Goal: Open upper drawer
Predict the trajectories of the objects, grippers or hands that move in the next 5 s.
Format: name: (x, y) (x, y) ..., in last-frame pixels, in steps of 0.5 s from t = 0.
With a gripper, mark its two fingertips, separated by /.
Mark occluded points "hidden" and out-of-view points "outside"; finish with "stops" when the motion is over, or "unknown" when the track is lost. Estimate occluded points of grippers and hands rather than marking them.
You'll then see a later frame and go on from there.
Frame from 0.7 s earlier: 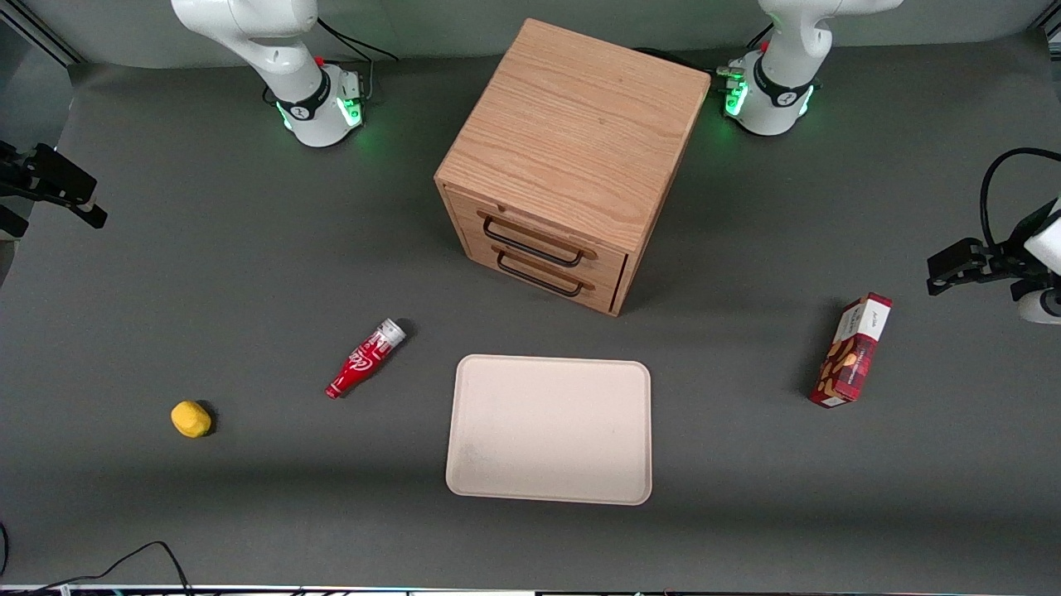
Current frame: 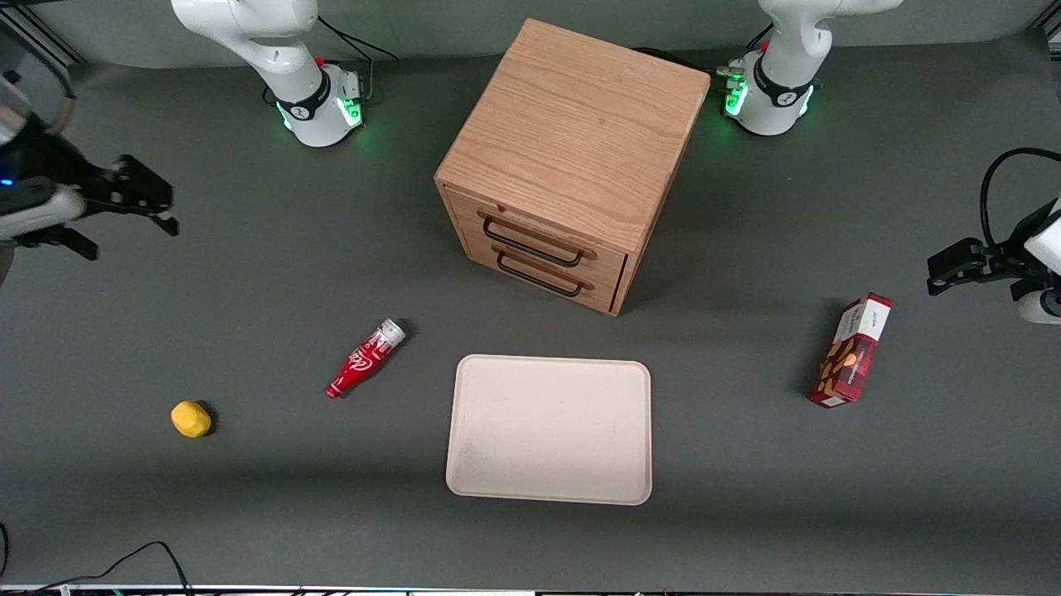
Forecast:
wooden upper drawer with black handle: (562, 172) (562, 172) (562, 172) (562, 172) (562, 172) (557, 183) (545, 210) (532, 238) (518, 268) (502, 300) (499, 306)
gripper: (104, 255)/(178, 232) (283, 274)/(336, 228) (427, 277)/(459, 225) (493, 299)/(515, 248) (511, 288)/(531, 238) (519, 296)/(539, 247) (507, 321)/(526, 272) (484, 371)/(503, 319) (452, 419)/(474, 365) (432, 447)/(457, 393) (421, 450)/(453, 396)

